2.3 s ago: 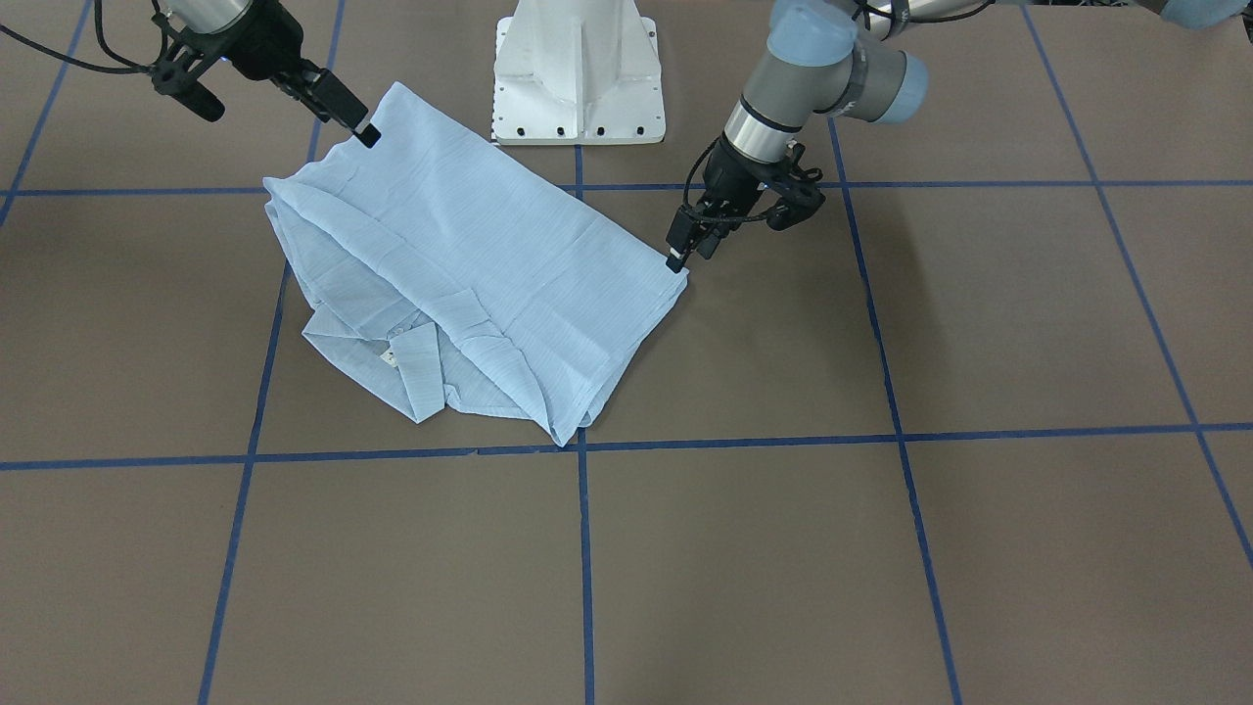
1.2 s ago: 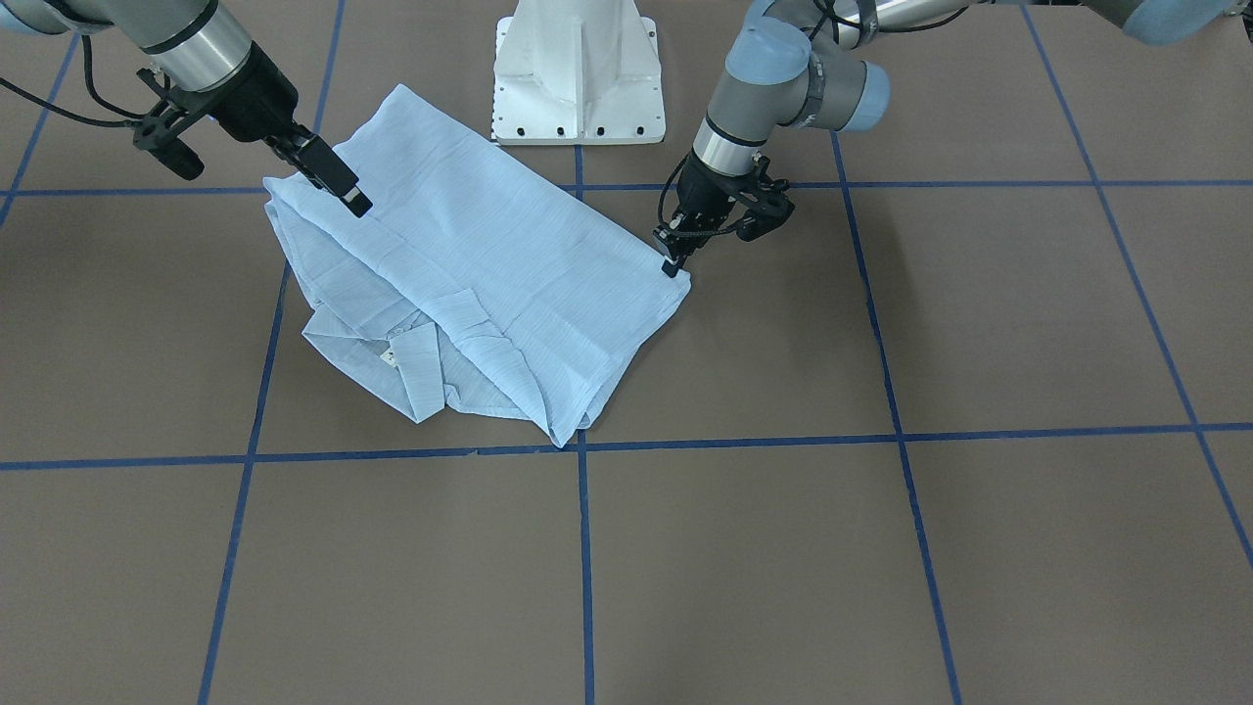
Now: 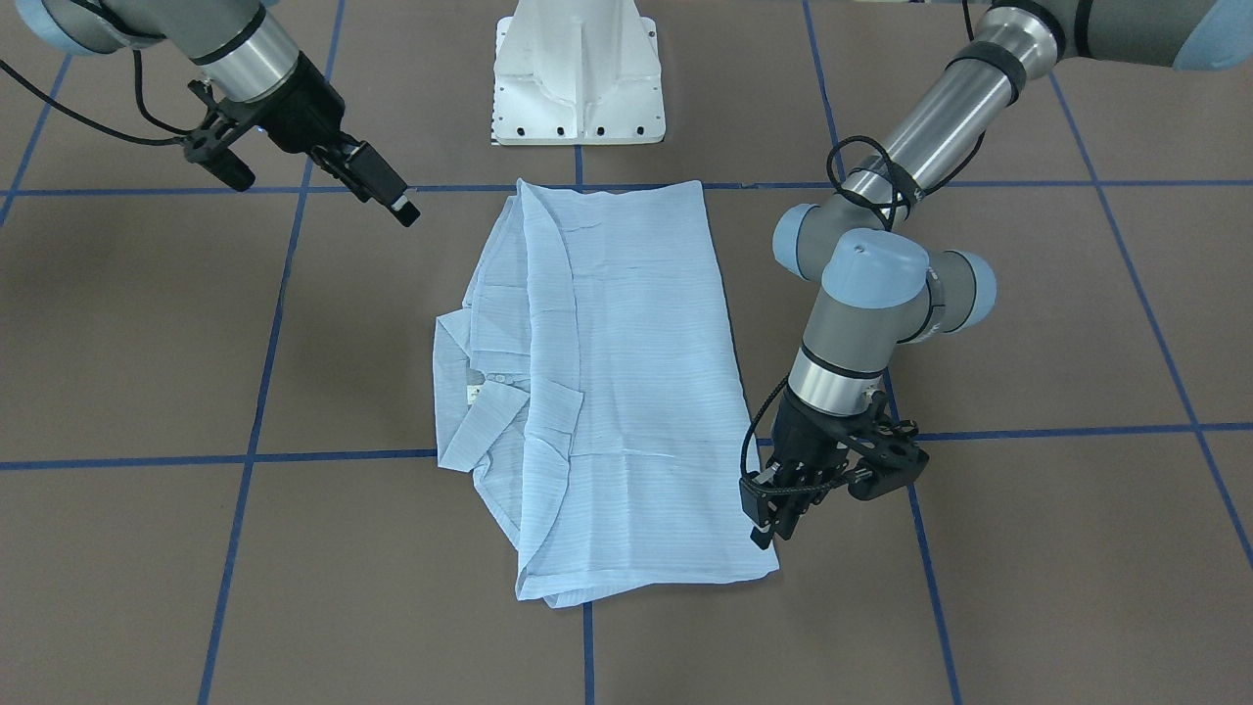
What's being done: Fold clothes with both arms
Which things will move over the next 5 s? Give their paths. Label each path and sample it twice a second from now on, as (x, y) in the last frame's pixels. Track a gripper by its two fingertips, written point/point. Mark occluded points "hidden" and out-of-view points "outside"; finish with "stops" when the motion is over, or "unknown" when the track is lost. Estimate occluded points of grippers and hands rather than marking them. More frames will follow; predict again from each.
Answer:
robot's left gripper: (777, 532)/(759, 539) (835, 429)/(802, 435) (888, 393)/(852, 395) (898, 391)/(861, 393) (902, 389)/(865, 391) (903, 387)/(867, 389) (899, 382)/(862, 383) stops
robot's right gripper: (413, 222)/(373, 200) (500, 239)/(446, 224) (548, 229)/(484, 232) (555, 206)/(497, 218) (545, 218)/(489, 232) (502, 237)/(444, 250) (444, 223)/(382, 234) (477, 222)/(412, 221) (521, 218)/(474, 194) (537, 232)/(504, 201) (539, 225)/(508, 195)

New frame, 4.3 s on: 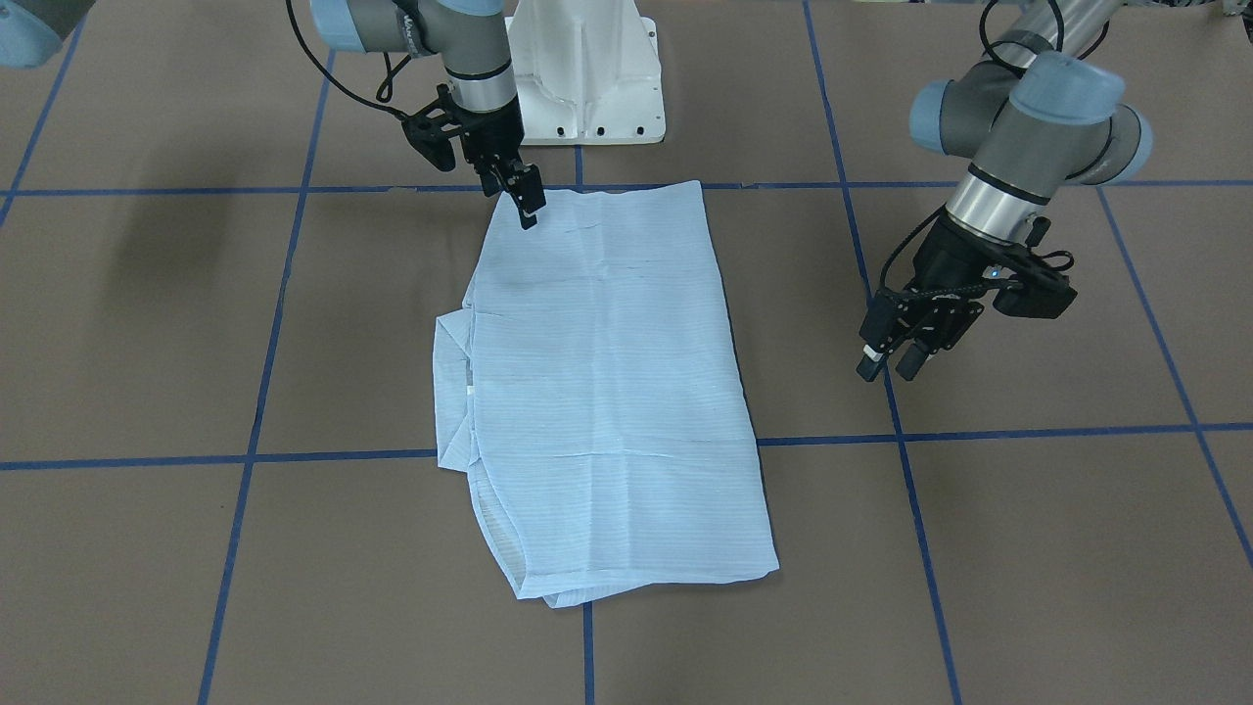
robot's left gripper: (900, 377)/(864, 378) (901, 376)/(864, 377) (899, 374)/(863, 374) (899, 373)/(862, 373) (846, 327)/(816, 329) (742, 228)/(715, 233) (708, 193)/(682, 199) (694, 175)/(670, 180) (688, 172)/(669, 176) (683, 172)/(673, 175) (656, 145)/(655, 145)
robot's right gripper: (529, 227)/(494, 197) (539, 229)/(507, 198) (537, 223)/(511, 198) (526, 211)/(525, 211) (516, 203)/(515, 202) (513, 195)/(512, 194) (513, 194)/(512, 193) (514, 193)/(513, 192) (515, 192)/(515, 191) (515, 190)/(515, 189) (517, 181)/(516, 180)

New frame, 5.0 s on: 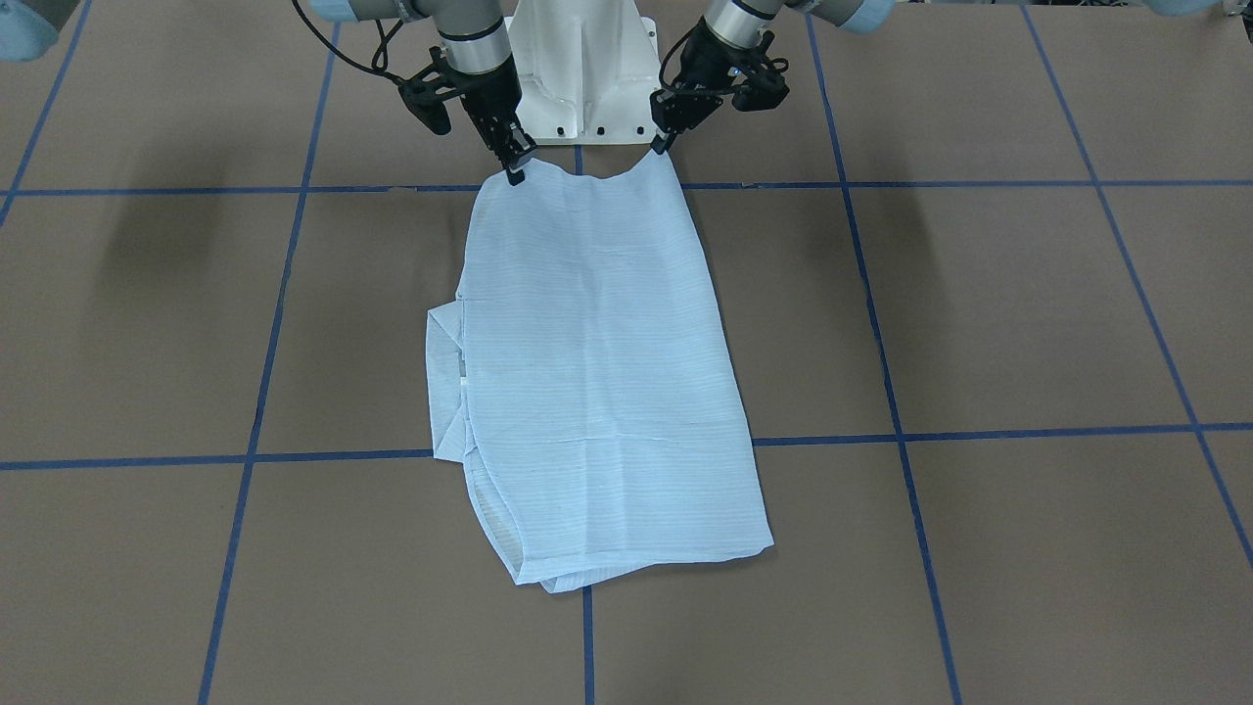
light blue shirt: (597, 378) (596, 376) (594, 373) (598, 388) (605, 414) (606, 420) stops
robot's left gripper: (658, 151)/(658, 151) (643, 79)/(643, 79) (673, 165)/(673, 165) (720, 296)/(720, 296) (740, 414)/(739, 414) (817, 504)/(796, 516) (858, 503)/(809, 525) (935, 461)/(870, 458) (1127, 397)/(1048, 379) outside/(1220, 304) outside/(1246, 312)
robot's right gripper: (517, 183)/(516, 183) (500, 142)/(499, 142) (497, 193)/(496, 193) (505, 325)/(504, 325) (507, 448)/(506, 447) (505, 561)/(470, 533) (445, 601)/(381, 554) (203, 588)/(119, 568) outside outside outside

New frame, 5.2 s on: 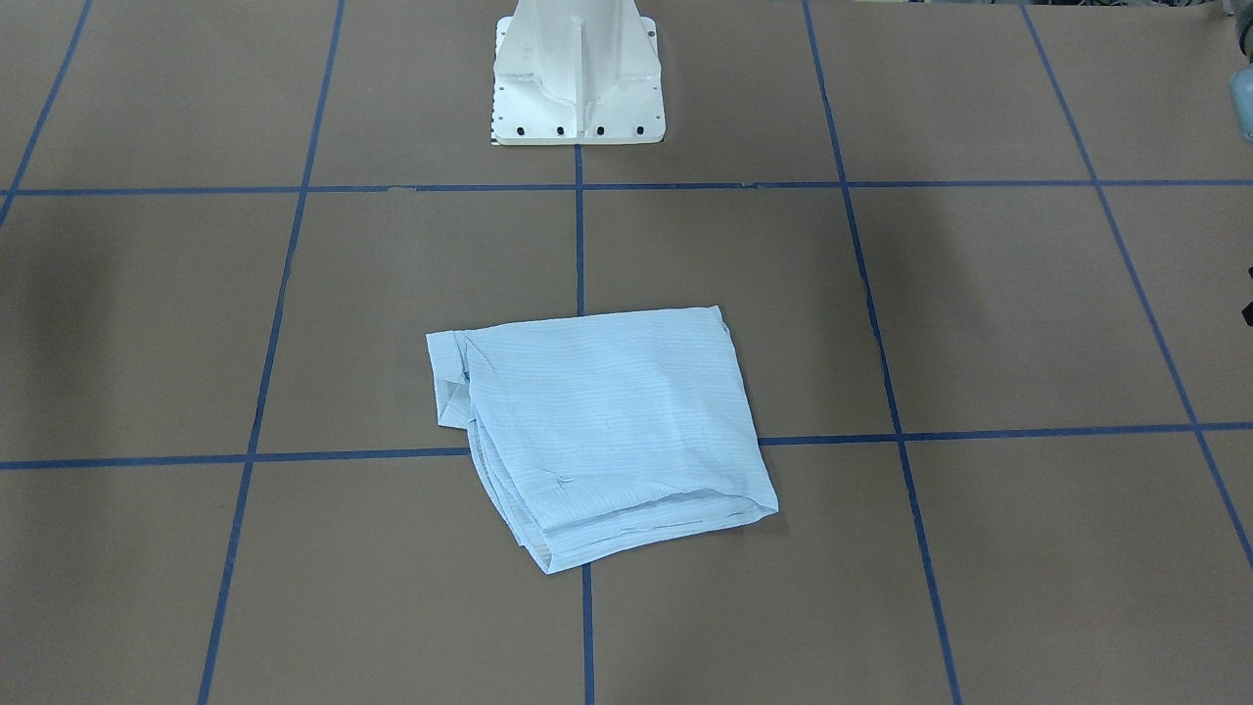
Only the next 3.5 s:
robot's left gripper: outside/(1251, 322) outside/(1235, 303) outside/(1231, 303) outside/(1227, 299) outside/(1223, 287) stops

